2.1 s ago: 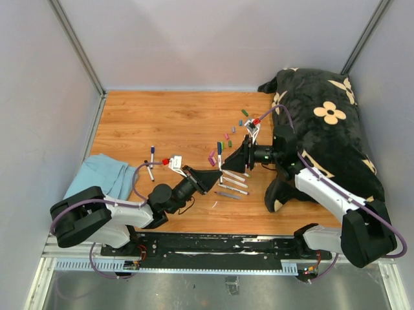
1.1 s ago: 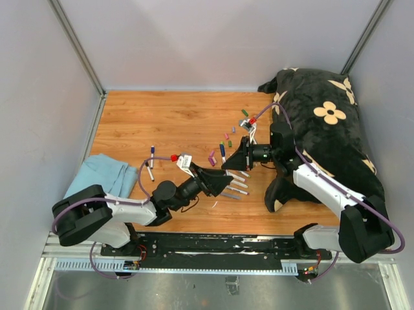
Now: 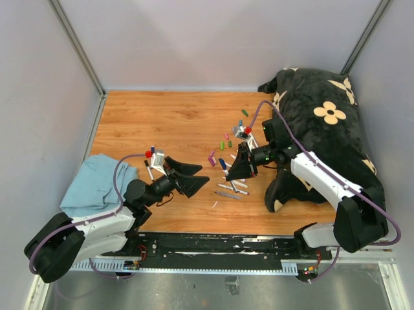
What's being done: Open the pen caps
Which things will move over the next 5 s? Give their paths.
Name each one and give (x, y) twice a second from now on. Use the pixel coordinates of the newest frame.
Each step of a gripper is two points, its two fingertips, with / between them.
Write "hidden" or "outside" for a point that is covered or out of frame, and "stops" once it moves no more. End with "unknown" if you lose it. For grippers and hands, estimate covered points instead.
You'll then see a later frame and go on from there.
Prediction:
long white pen: (230, 178) (230, 179) (229, 180) (229, 181) (228, 181) (228, 183) (225, 187) (222, 190) (223, 197) (225, 201) (226, 199)
dark blue pen cap: (223, 164) (223, 165) (222, 166) (221, 167) (220, 167) (220, 170) (205, 162) (185, 150) (181, 169) (180, 184) (181, 185)
robot's left gripper: (202, 166)/(208, 177) (205, 167)/(210, 176) (207, 165)/(212, 175) (218, 167)/(221, 172) (222, 168)/(224, 172) (224, 166)/(224, 167) (210, 144)/(210, 145) (183, 140)/(184, 141) (179, 169)/(180, 169) (180, 181)/(181, 180) (179, 181)/(182, 179)
robot's right gripper: (226, 178)/(226, 177) (226, 179)/(226, 178) (225, 181)/(225, 180) (225, 181)/(224, 180) (224, 182)/(224, 181) (223, 184)/(223, 183) (219, 181)/(219, 180) (219, 191)/(219, 190) (220, 206)/(220, 205) (225, 203)/(225, 201) (225, 201)/(225, 198)

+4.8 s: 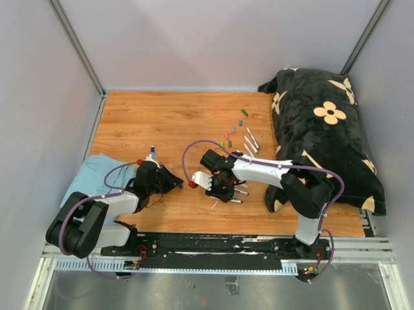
dark blue pen cap: (180, 185) (183, 183) (186, 181) (189, 179) stops
robot's left gripper: (180, 181)/(182, 180) (179, 181)/(182, 179) (175, 177)/(182, 173) (168, 170)/(180, 166) (160, 170)/(176, 168) (154, 169)/(173, 166) (149, 168)/(168, 163) (147, 168)/(165, 163) (147, 169)/(165, 164) (147, 169)/(164, 163) (146, 167)/(164, 161)
robot's right gripper: (225, 201)/(225, 199) (225, 202)/(225, 198) (225, 202)/(225, 197) (224, 200)/(224, 194) (223, 199)/(223, 191) (225, 194)/(225, 185) stops

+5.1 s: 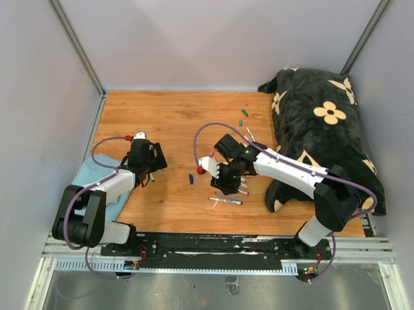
short white marker: hidden hidden hidden hidden (156, 160) (159, 166) (166, 167) (175, 164) (186, 165) (201, 168) (209, 168)
blue marker cap with white end: (153, 149) hidden hidden hidden hidden (159, 156) (165, 155) (174, 152) (186, 151) (200, 154) (207, 154)
robot's left gripper: (146, 166)/(164, 160) (147, 159)/(161, 155) (149, 159)/(157, 157) (152, 158)/(155, 157) (156, 158)/(157, 158) (158, 165)/(160, 164) (165, 166)/(167, 166) (174, 162)/(175, 162) (185, 164)/(186, 164) (201, 166)/(202, 166) (209, 165)/(209, 166)
robot's right gripper: (225, 194)/(225, 185) (225, 194)/(225, 185) (225, 193)/(226, 185) (226, 191)/(227, 183) (225, 192)/(226, 184) (225, 186)/(226, 178) (225, 183)/(226, 175) (225, 181)/(226, 173) (223, 180)/(224, 172) (217, 181)/(218, 172) (214, 175)/(214, 168)

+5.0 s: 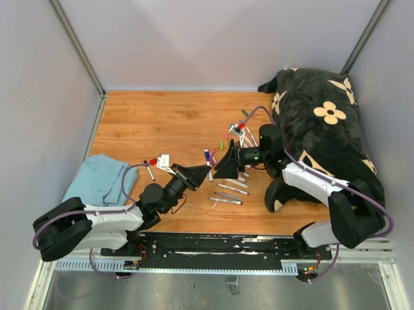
short white marker: (209, 168) (214, 168) (215, 168) (219, 172) (224, 177) (224, 179) (225, 179) (225, 180) (225, 180) (226, 179) (223, 186)
blue marker cap with white end: (207, 154) (211, 154) (213, 154) (212, 159) (216, 165) (217, 167) (217, 167) hidden hidden hidden (180, 139)
robot's left gripper: (209, 165)/(210, 166) (214, 165)/(214, 166) (213, 165)/(217, 166) (191, 160)/(201, 164) (202, 167)/(212, 172) (207, 167)/(217, 172) (212, 163)/(221, 169) (219, 163)/(222, 165) (223, 165)/(224, 165) (219, 164)/(220, 164) (178, 129)/(179, 129)
robot's right gripper: (214, 176)/(214, 169) (212, 180)/(212, 177) (212, 178)/(212, 177) (217, 181)/(217, 180) (223, 185)/(222, 184) (223, 186)/(223, 185) (223, 186)/(223, 185) (223, 187)/(223, 186) (223, 187)/(223, 179) (219, 179)/(219, 178) (218, 186)/(218, 185)

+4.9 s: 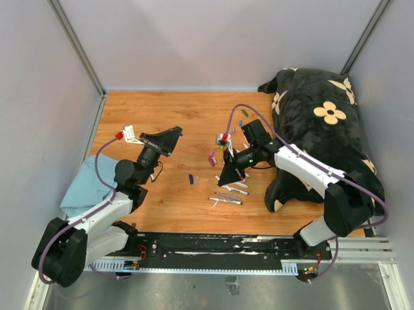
short white marker: (223, 183) (219, 206) stops
blue marker cap with white end: (180, 134) (177, 173) (178, 185) hidden hidden (180, 180) stops
robot's left gripper: (180, 128)/(181, 128) (175, 168)/(177, 168) (177, 182)/(179, 181) (177, 182)/(180, 180) (175, 182)/(180, 178) (159, 174)/(172, 169) (148, 176)/(165, 170) (143, 179)/(162, 171) (142, 177)/(160, 168) stops
robot's right gripper: (218, 184)/(218, 183) (215, 208)/(215, 207) (218, 205)/(219, 203) (217, 208)/(217, 204) (217, 208)/(218, 203) (216, 206)/(216, 199) (218, 195)/(218, 187) stops

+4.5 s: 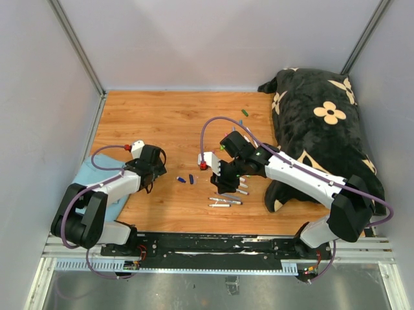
white marker with black cap: (149, 170) (149, 170) (149, 170) (149, 170) (152, 172) (163, 166) (188, 167) (200, 168) (201, 166) (206, 162) (218, 159)
robot's left gripper: (142, 177)/(159, 168) (141, 175)/(158, 167) (142, 174)/(156, 168) (149, 170)/(151, 169) (149, 173)/(151, 172) (162, 165)/(163, 165) (188, 165)/(189, 165) (200, 167)/(201, 167) (200, 165)/(201, 165) (205, 161)/(206, 161) (221, 158)/(222, 159)
robot's right gripper: (219, 192)/(219, 184) (219, 192)/(219, 184) (219, 192)/(219, 184) (219, 192)/(219, 185) (219, 192)/(219, 184) (222, 186)/(223, 177) (224, 182)/(225, 172) (224, 179)/(226, 169) (223, 179)/(225, 168) (226, 171)/(228, 163) (223, 169)/(225, 163)

